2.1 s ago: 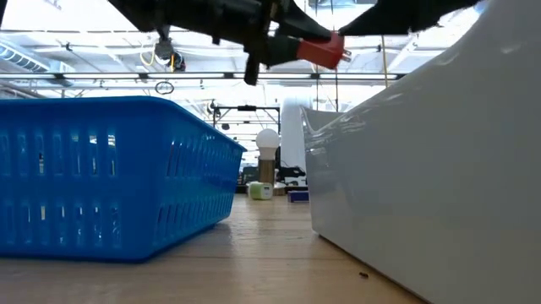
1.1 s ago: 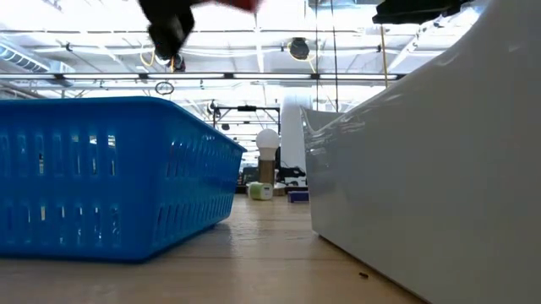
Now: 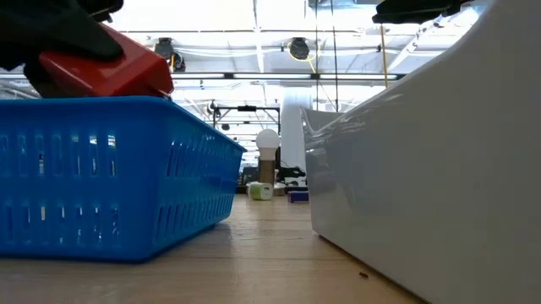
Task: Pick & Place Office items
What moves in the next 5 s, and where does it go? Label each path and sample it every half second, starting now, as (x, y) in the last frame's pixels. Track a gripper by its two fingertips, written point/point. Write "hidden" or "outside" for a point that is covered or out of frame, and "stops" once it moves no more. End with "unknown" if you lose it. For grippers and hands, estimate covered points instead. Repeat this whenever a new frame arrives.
red plug adapter: (108, 71) (57, 152) (57, 179) (97, 191) stops
blue plastic basket: (117, 177) (101, 139) (101, 147) (112, 177) stops
robot's left gripper: (134, 85)/(119, 56) (145, 153)/(134, 125) (160, 146)/(138, 83) (175, 47)/outside outside (209, 35)/(202, 10) (197, 108)/(198, 97) (179, 80)/(177, 69) (175, 92)/(177, 83) (173, 96)/(176, 88) (174, 92)/(177, 85)
robot's right gripper: (376, 18)/(373, 26) (376, 18)/(373, 26) (376, 18)/(373, 26) (376, 18)/(373, 26) (377, 17)/(373, 26) (384, 13)/(375, 25) (388, 22)/(378, 31) (405, 26)/(395, 41) (413, 27)/(403, 42) outside/(400, 28) (343, 37)/(357, 50)

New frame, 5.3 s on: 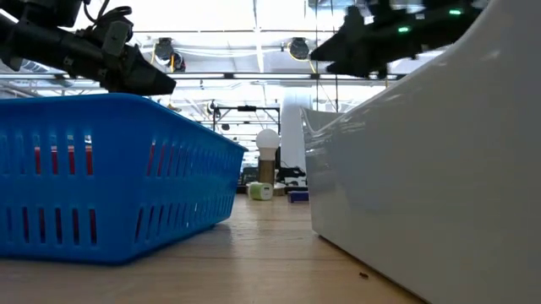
green and white charger: (260, 191) (260, 191) (260, 191) (260, 191) (258, 173) (259, 123) (262, 83) (262, 74) (268, 74) stops
robot's left gripper: (175, 89)/(177, 83) (175, 88)/(178, 82) (175, 89)/(177, 82) (175, 89)/(177, 82) (175, 89)/(177, 82) (178, 89)/(179, 76) (210, 92)/(212, 55) (263, 86)/(267, 44) (274, 86)/(278, 44) (274, 82)/(278, 44) (274, 78)/(276, 60)
robot's right gripper: (308, 67)/(325, 77) (263, 152)/(279, 155) (253, 189)/(270, 187) (259, 197)/(271, 195) (258, 187)/(264, 186) (261, 129)/(265, 128) (266, 93)/(268, 87) (264, 88)/(266, 82) (274, 88)/(276, 80) stops

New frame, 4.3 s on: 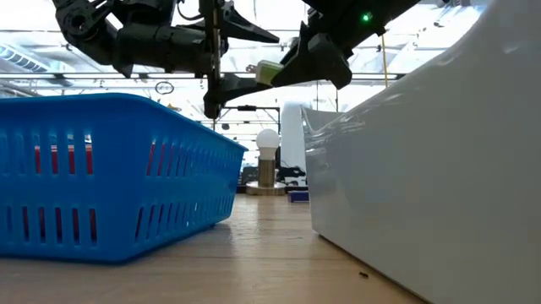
green and white charger: (270, 73) (269, 73) (266, 63) (261, 37) (229, 11) (193, 3) hidden hidden hidden hidden hidden
robot's left gripper: (274, 83)/(278, 41) (274, 78)/(277, 57) (275, 75)/(277, 55) (274, 47)/(272, 28) outside (194, 14)/outside (214, 92)/(192, 71) (217, 120)/(193, 96) (209, 25)/outside outside (180, 25)/(166, 7)
robot's right gripper: (274, 88)/(277, 80) (273, 88)/(276, 80) (274, 83)/(279, 75) (327, 57)/(329, 59) (385, 31)/(377, 47) (396, 19)/(386, 39) (396, 16)/(386, 36) (396, 17)/(386, 36) (396, 17)/(386, 37) (403, 27)/(391, 45) (427, 46)/(409, 65)

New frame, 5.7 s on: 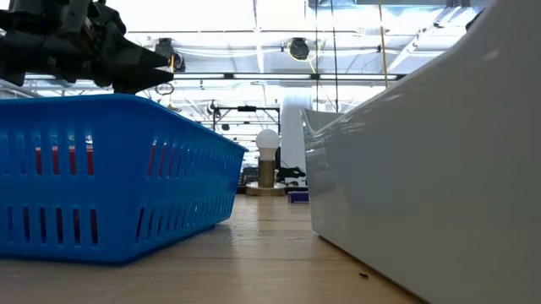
robot's left gripper: (174, 74)/(169, 61) (174, 77)/(169, 62) (166, 117)/(165, 105) (131, 153)/(142, 147) (121, 181)/(131, 178) (112, 198)/(121, 199) (134, 189)/(141, 190) (135, 188)/(141, 189) (140, 180)/(146, 181) (174, 133)/(174, 129) (164, 69)/(149, 55)
robot's right gripper: (438, 75)/(416, 91) (435, 91)/(415, 105) stops

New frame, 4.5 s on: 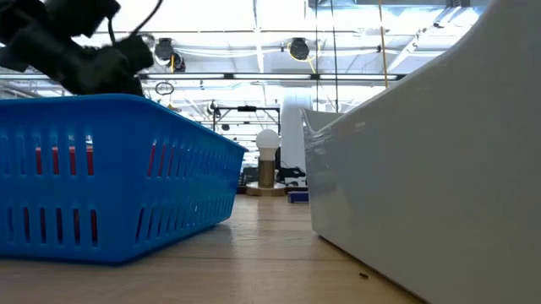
pink boxy block: hidden (157, 62) (120, 72) (83, 82) (59, 113) (53, 176) (51, 201) stops
robot's left gripper: (174, 133)/(174, 129) (164, 69)/(149, 55) (153, 20)/outside (116, 65)/(64, 28) (77, 129)/(8, 98) (91, 133)/outside (146, 9)/outside outside (189, 78)/(190, 71) (152, 89)/(163, 85) (157, 105)/(169, 102)

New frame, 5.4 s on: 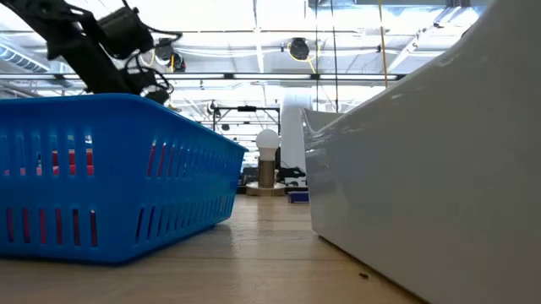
robot's left gripper: (148, 141)/(167, 140) (139, 176)/(159, 177) (140, 188)/(158, 192) (141, 193)/(156, 197) (145, 195)/(152, 197) (150, 189)/(157, 191) (181, 152)/(186, 149) (187, 141)/(189, 139) (174, 170)/(188, 165) (168, 187)/(186, 185) (162, 195)/(180, 198)

